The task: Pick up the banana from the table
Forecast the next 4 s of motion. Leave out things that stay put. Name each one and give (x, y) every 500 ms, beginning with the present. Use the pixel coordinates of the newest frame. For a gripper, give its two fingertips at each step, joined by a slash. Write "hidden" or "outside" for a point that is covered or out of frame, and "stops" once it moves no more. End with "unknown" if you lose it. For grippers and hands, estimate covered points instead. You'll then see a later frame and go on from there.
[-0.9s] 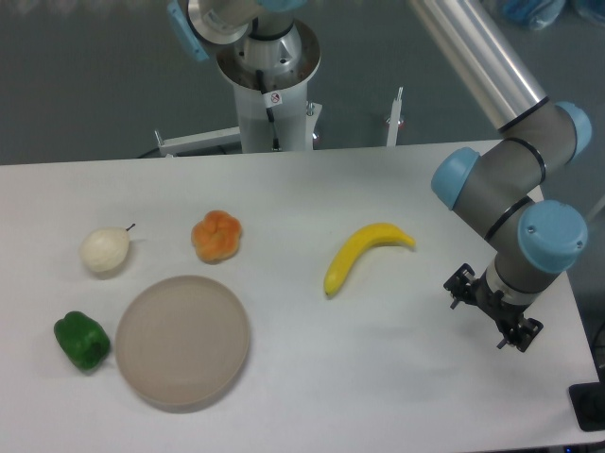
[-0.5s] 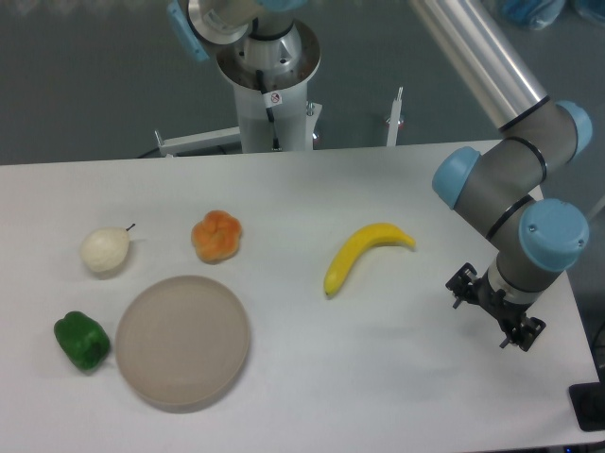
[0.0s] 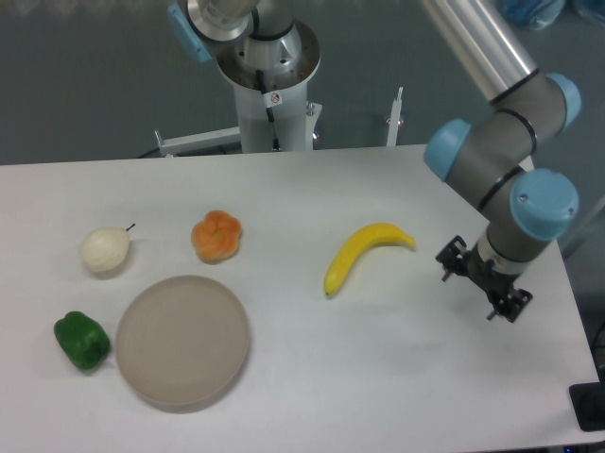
yellow banana: (363, 252) (363, 252) (363, 252) (364, 253) (364, 254) (367, 255) (392, 259) (430, 267) (460, 279)
gripper: (495, 317)/(452, 282) (435, 283)/(399, 249) (396, 268)/(361, 236) (374, 272)/(338, 242) (364, 269)/(334, 248) (354, 262)/(347, 257) (371, 264)/(366, 262) (410, 274)/(410, 274) (445, 287)/(445, 287)

